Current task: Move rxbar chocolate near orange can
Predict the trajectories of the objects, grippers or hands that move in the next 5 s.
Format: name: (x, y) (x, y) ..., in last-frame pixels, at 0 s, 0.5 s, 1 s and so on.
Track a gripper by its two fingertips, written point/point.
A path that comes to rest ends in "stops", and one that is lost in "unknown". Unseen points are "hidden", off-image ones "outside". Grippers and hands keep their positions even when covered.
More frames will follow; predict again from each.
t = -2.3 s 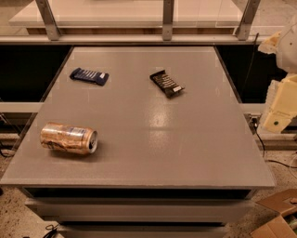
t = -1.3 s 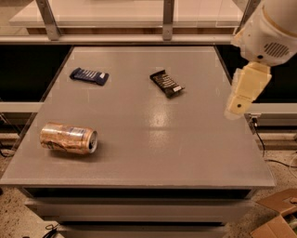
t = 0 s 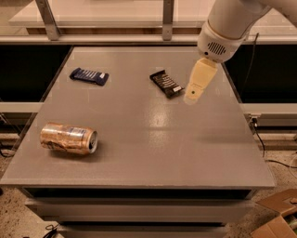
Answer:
black rxbar chocolate: (167, 84) (167, 84) (167, 84) (166, 84) (166, 84) (166, 85) (168, 86) (168, 84) (161, 74) (155, 69) (151, 73)
robot gripper with yellow fingers: (188, 103)/(194, 92) (173, 100)/(182, 89) (159, 99)/(171, 87) (152, 102)/(169, 87) (149, 102)/(168, 86) (149, 100)/(168, 85) (153, 94)/(165, 83) (155, 86)/(160, 79) (148, 78)/(153, 71) (141, 73)/(146, 66) (136, 76)/(141, 69)

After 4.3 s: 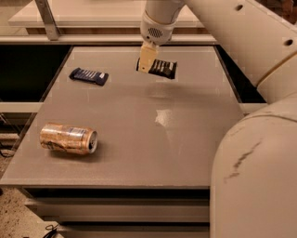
black rxbar chocolate: (157, 68) (152, 71) (148, 75) (144, 85) (138, 101) (132, 110) (127, 111) (121, 111) (115, 114) (112, 116) (109, 118)
robot gripper with yellow fingers: (143, 72)/(148, 65) (138, 75)/(143, 68) (133, 79)/(138, 72) (127, 89)/(133, 81) (121, 104)/(127, 96) (114, 112)/(120, 104) (108, 114)/(114, 106) (102, 114)/(108, 105) (95, 117)/(102, 108) (92, 119)/(99, 110) (89, 120)/(96, 112)

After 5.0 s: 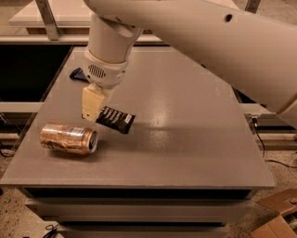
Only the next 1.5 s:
black rxbar chocolate: (109, 118) (109, 117) (110, 123) (108, 127)
robot gripper with yellow fingers: (89, 120)/(96, 112) (89, 120)/(96, 111) (90, 119)/(98, 110) (81, 125)/(97, 108)

